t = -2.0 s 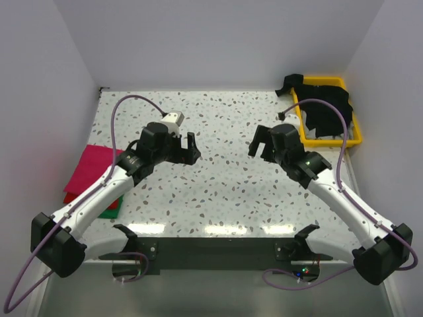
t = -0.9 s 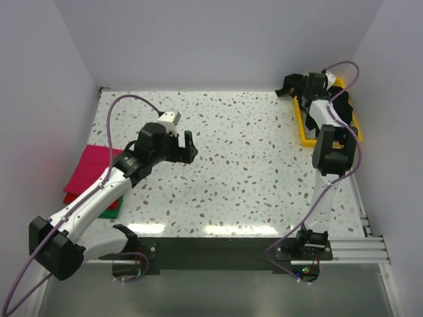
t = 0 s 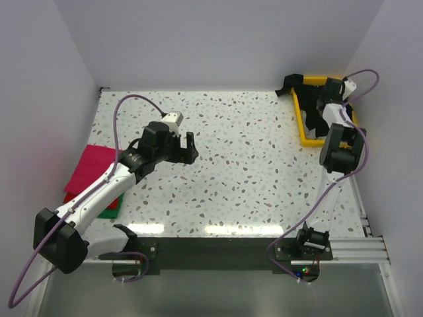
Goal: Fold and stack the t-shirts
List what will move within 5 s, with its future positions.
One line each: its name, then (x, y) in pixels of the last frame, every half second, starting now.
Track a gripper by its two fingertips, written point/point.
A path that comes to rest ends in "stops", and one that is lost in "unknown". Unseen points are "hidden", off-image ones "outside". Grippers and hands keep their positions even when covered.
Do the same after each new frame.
black t-shirt: (321, 106) (321, 106) (320, 106) (317, 99) (305, 82) (282, 124) (259, 166) (258, 168) (245, 163) (232, 158) (223, 156)
robot's left gripper: (176, 150)/(197, 153) (176, 150)/(197, 153) (176, 150)/(197, 153) (176, 150)/(196, 153) (171, 146)/(192, 148) (173, 154)/(193, 154) (198, 180)/(216, 181) (225, 182)/(238, 183) (235, 179)/(235, 179) (199, 144)/(199, 144) (171, 103)/(171, 103)
robot's right gripper: (320, 101)/(331, 111) (328, 109)/(328, 109) (336, 104)/(336, 104) (321, 71)/(322, 71) (359, 5)/(360, 5) (280, 53)/(285, 58) (278, 117)/(290, 125) (281, 170)/(290, 176) (277, 174)/(285, 178) (283, 169)/(283, 169) (286, 169)/(286, 169)

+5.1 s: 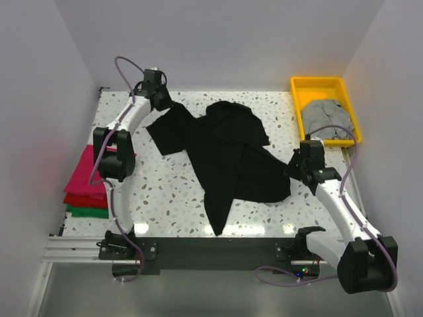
black t-shirt: (223, 156) (219, 155) (201, 162) (199, 165) (198, 165) (198, 165) (199, 163) (208, 145) (216, 147) stops
robot's left gripper: (172, 105)/(172, 105) (164, 104)/(164, 104) (173, 90)/(176, 88) (191, 115)/(206, 109) (193, 178)/(206, 176) (192, 195)/(201, 194) (189, 196)/(198, 194) (171, 159)/(178, 154) (153, 159)/(170, 151) (139, 195)/(155, 183) (146, 192)/(155, 185)
robot's right gripper: (287, 170)/(287, 170) (283, 162)/(283, 162) (234, 205)/(235, 205) (246, 157)/(260, 162) (245, 137)/(256, 140) (245, 138)/(252, 139) (251, 139)/(251, 139) (285, 142)/(285, 142) (289, 160)/(290, 161) (283, 159)/(287, 160) (281, 160)/(284, 162)

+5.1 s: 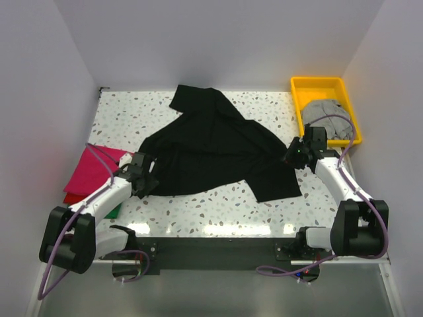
robot's left gripper: (147, 192)/(154, 185) (149, 188)/(149, 188) (146, 181)/(146, 181) (141, 192)/(149, 185) (143, 194)/(149, 188) (145, 189)/(145, 189) (143, 186)/(143, 186) (140, 187)/(140, 187) (140, 195)/(145, 190) (139, 196)/(150, 186) (144, 187)/(147, 185)

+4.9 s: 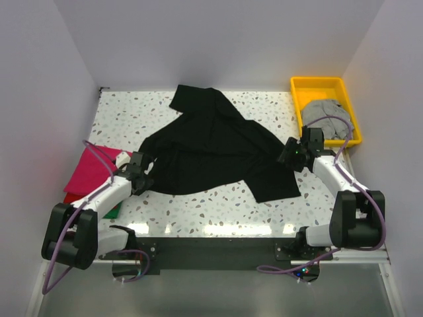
black t-shirt: (218, 147) (218, 147) (218, 147) (218, 147) (219, 145) (219, 141) (225, 144) (224, 142) (227, 105) (229, 80) (217, 129)
robot's left gripper: (143, 188)/(147, 185) (146, 185)/(146, 185) (145, 180)/(145, 180) (143, 177)/(143, 177) (143, 176)/(143, 176) (131, 150)/(131, 150) (97, 116)/(97, 116) (116, 83)/(116, 83) (102, 23)/(102, 23) (107, 69)/(107, 69) (134, 162)/(134, 162)
robot's right gripper: (277, 161)/(286, 165) (277, 161)/(286, 165) (278, 163)/(288, 168) (281, 149)/(292, 155) (284, 149)/(285, 149) (305, 120)/(305, 120) (338, 87)/(338, 87) (324, 67)/(324, 67) (329, 7)/(329, 7) (314, 60)/(314, 60) (290, 154)/(290, 154)

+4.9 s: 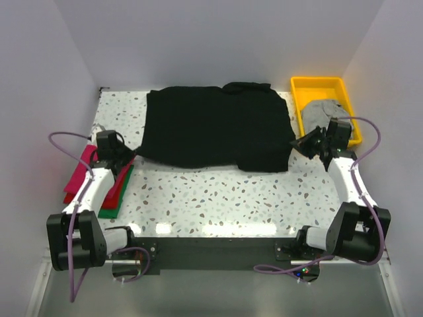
black t-shirt: (217, 127) (218, 137) (219, 137) (220, 131) (221, 128) (221, 126) (222, 125) (222, 125) (222, 125) (220, 126) (213, 132)
robot's left gripper: (133, 152)/(133, 152) (133, 174)/(133, 174) (135, 171)/(135, 171) (142, 147)/(142, 147) (143, 141)/(143, 141) (142, 141)/(142, 141) (143, 139)/(143, 139) (139, 137)/(144, 131) (161, 148)/(163, 146) (158, 154)/(159, 152) (149, 168)/(151, 165)
robot's right gripper: (291, 143)/(291, 143) (292, 172)/(293, 172) (295, 164)/(295, 165) (292, 147)/(292, 147) (292, 139)/(292, 139) (293, 132)/(293, 132) (293, 128)/(293, 128) (290, 126)/(297, 134) (289, 132)/(297, 140) (286, 144)/(292, 153) (288, 155)/(296, 164)

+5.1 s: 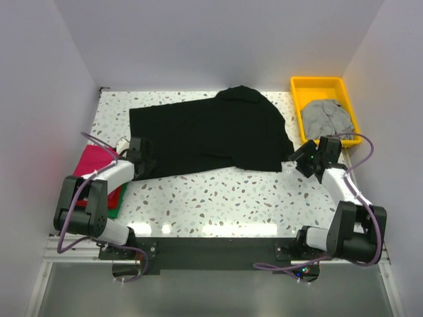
robot's left gripper: (148, 169)/(150, 167) (152, 170)/(154, 168) (156, 155)/(158, 153) (158, 157)/(161, 155) (160, 159)/(162, 157) (161, 160)/(164, 159) (161, 161)/(164, 159) (162, 164)/(165, 162) stops
robot's right gripper: (288, 157)/(296, 166) (272, 168)/(281, 175) (274, 167)/(274, 167) (270, 132)/(270, 132) (262, 121)/(262, 121) (249, 113)/(252, 119) (250, 116)/(259, 126) (250, 126)/(259, 137) (244, 126)/(253, 135) (235, 114)/(243, 124) (222, 107)/(230, 118)

